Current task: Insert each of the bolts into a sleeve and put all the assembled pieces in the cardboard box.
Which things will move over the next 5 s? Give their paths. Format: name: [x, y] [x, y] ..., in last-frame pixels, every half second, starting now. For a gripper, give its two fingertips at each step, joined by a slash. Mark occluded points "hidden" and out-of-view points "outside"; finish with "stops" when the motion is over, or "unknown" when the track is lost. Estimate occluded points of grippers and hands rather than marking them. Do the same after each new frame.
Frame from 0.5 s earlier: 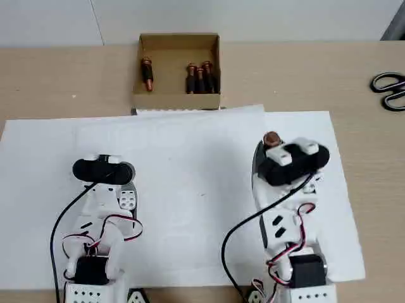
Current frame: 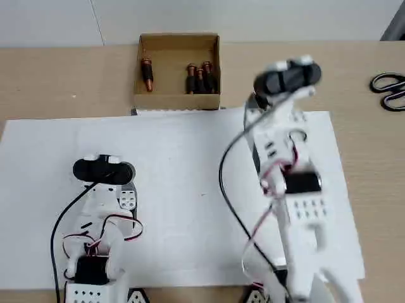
copper bolt with black sleeve: hidden hidden hidden [192, 68] [154, 78] stops
right gripper: [252, 97]/[266, 97] [221, 78]/[235, 77] [191, 59]/[204, 57] [187, 67]/[205, 64] [192, 65]/[211, 61] [228, 72]/[246, 69] [276, 86]/[292, 86] [288, 111]/[303, 113] [282, 138]/[295, 139] [276, 165]/[286, 166] [270, 177]/[278, 178]

